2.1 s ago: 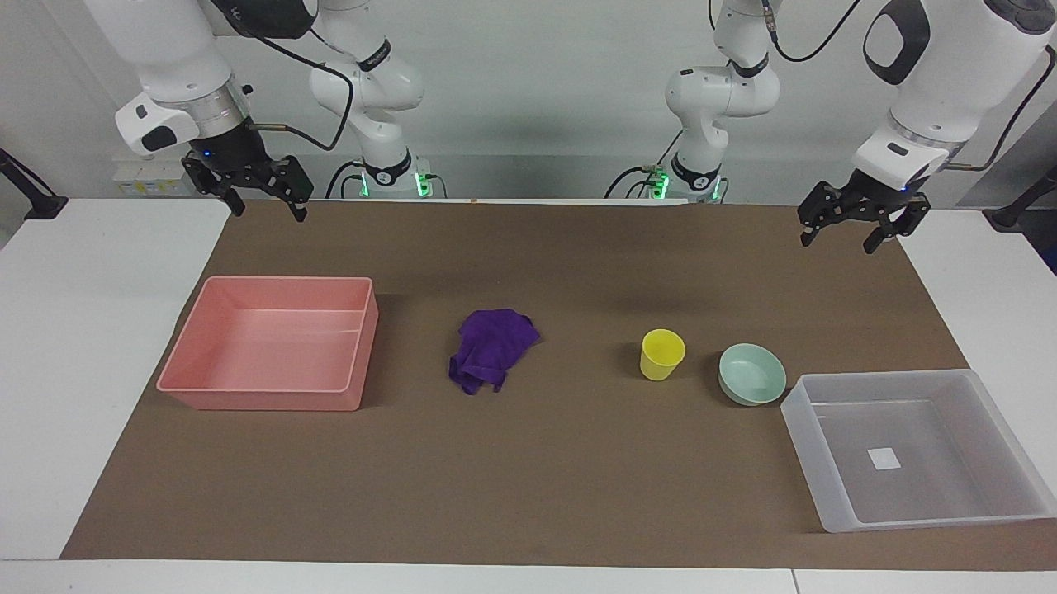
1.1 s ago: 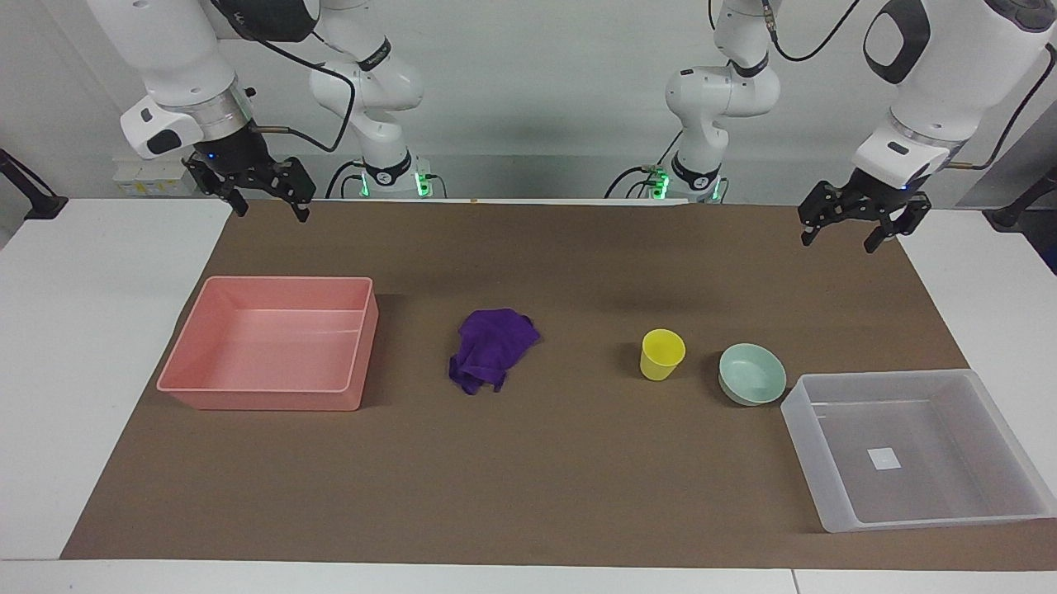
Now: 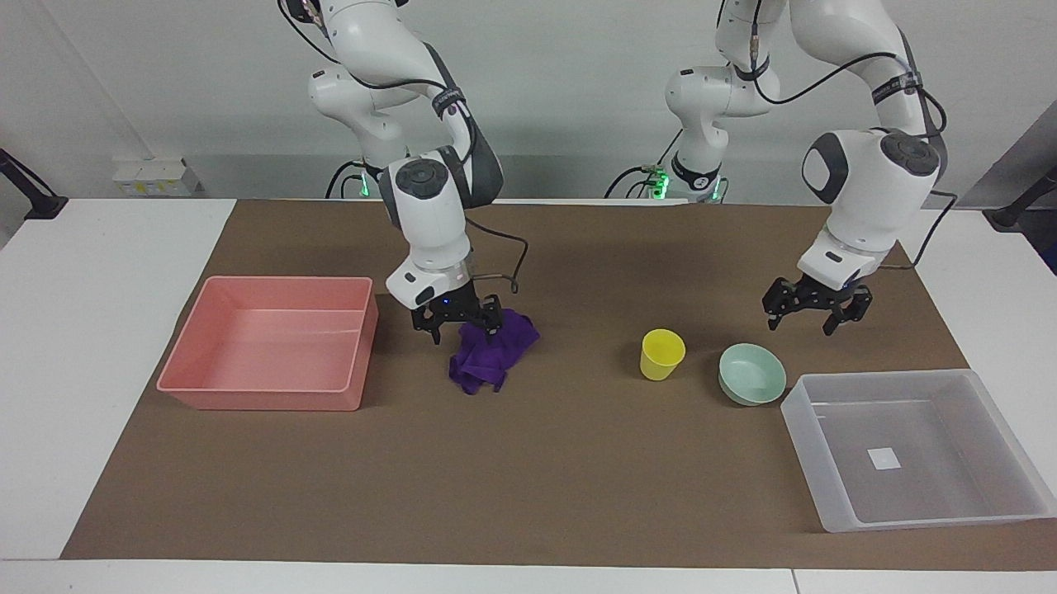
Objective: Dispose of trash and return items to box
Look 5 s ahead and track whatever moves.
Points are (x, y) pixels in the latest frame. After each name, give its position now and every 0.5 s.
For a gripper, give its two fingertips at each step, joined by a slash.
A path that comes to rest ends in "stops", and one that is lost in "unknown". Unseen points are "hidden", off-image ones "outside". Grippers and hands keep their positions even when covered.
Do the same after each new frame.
purple cloth: (492, 348) (492, 348) (478, 340) (454, 327) (340, 291) (285, 306) (298, 338) (308, 349) stops
pale green bowl: (751, 375) (751, 375) (752, 370) (753, 363) (837, 367) (886, 401) (913, 461) (889, 464) (881, 465) stops
robot's left gripper: (776, 329)/(827, 333) (760, 371)/(807, 372) (769, 384)/(784, 384) (787, 358)/(788, 358) (862, 367)/(864, 367) (944, 428)/(945, 428) (944, 465)/(945, 464) (916, 460)/(917, 460) (900, 447)/(936, 439) (853, 373)/(903, 369) (756, 341)/(805, 342)
robot's right gripper: (441, 341)/(488, 340) (468, 354)/(504, 353) (474, 347)/(479, 347) (436, 302)/(441, 302) (338, 277)/(343, 278) (265, 320)/(271, 321) (286, 341)/(296, 342) (261, 332)/(308, 333) (289, 295)/(342, 298) (260, 239)/(318, 243) (237, 199)/(298, 204)

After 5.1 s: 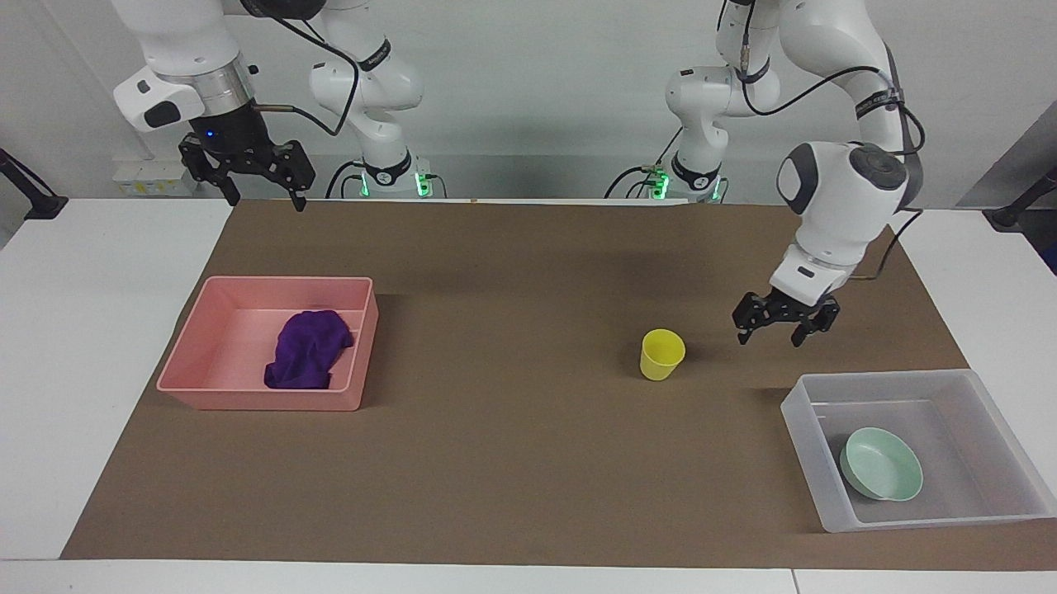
yellow cup: (662, 353) (662, 353) (662, 355) (688, 355) (767, 371) (854, 394) (919, 423) (906, 445) (894, 460) stops
robot's left gripper: (745, 341)/(795, 342) (675, 340)/(722, 344) (670, 360)/(692, 362) (695, 359)/(697, 359) (803, 373)/(805, 373) (922, 390)/(924, 390) (936, 428)/(937, 428) (917, 450)/(919, 450) (897, 452)/(920, 447) (884, 425)/(942, 425) (851, 326)/(911, 333)

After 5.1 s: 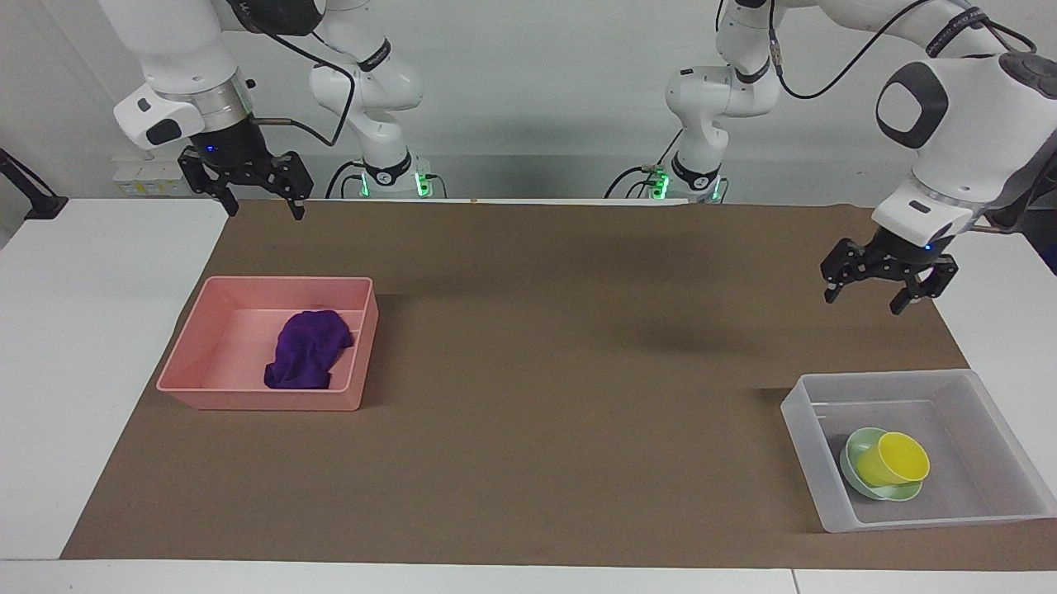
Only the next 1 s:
robot's left gripper: (838, 303)/(899, 312) (823, 261)/(885, 272) (823, 253)/(883, 260)

